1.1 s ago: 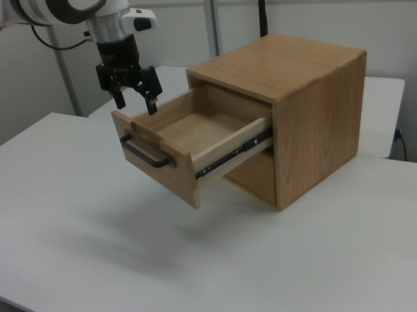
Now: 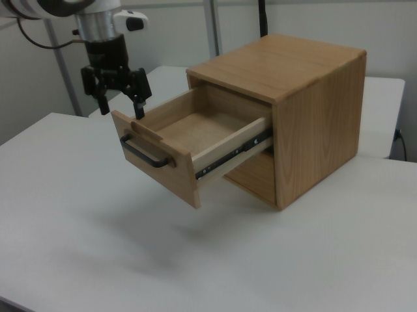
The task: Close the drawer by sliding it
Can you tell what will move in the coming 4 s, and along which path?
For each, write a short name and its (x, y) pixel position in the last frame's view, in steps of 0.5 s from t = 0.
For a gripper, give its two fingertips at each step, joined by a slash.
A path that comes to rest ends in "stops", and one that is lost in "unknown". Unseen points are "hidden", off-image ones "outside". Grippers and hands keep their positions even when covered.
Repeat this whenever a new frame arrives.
wooden drawer with black handle: (192, 138) (192, 138) (193, 138) (207, 130) (245, 110) (252, 106) (255, 104) (258, 102) (259, 101)
gripper: (140, 118)/(108, 115) (126, 147)/(107, 145) (126, 168)/(126, 168) (153, 158)/(152, 158) (202, 133)/(202, 133) (225, 122)/(225, 122) (221, 123)/(216, 120) (154, 117)/(135, 104) (127, 120)/(103, 112)

